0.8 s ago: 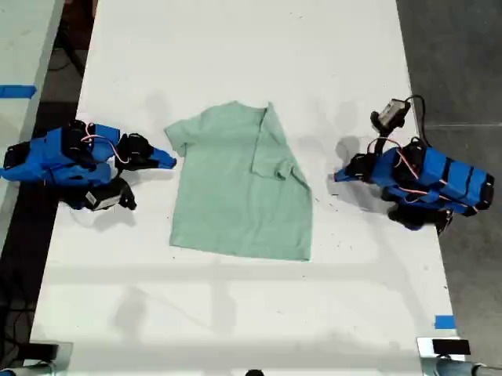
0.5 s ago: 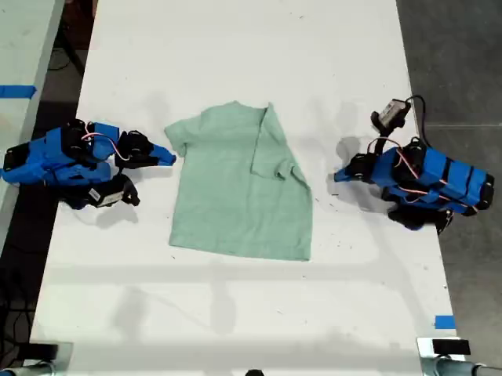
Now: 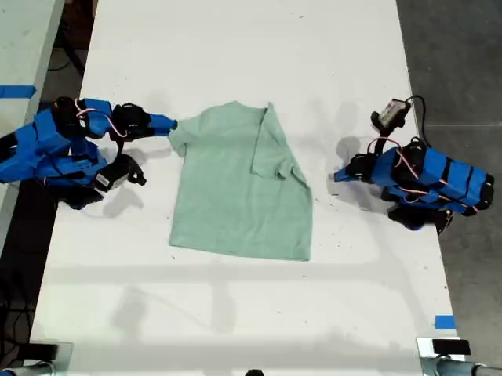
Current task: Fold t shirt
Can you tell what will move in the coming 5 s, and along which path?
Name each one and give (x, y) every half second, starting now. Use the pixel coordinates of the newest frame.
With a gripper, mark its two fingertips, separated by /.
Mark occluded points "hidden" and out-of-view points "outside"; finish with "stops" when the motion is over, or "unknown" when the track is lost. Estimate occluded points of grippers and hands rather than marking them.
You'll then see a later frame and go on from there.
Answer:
robot's left gripper: (174, 133)/(178, 130) (170, 115)/(180, 114) (177, 127)/(178, 127) (228, 137)/(230, 137) (218, 130)/(218, 130) (180, 157)/(180, 157) stops

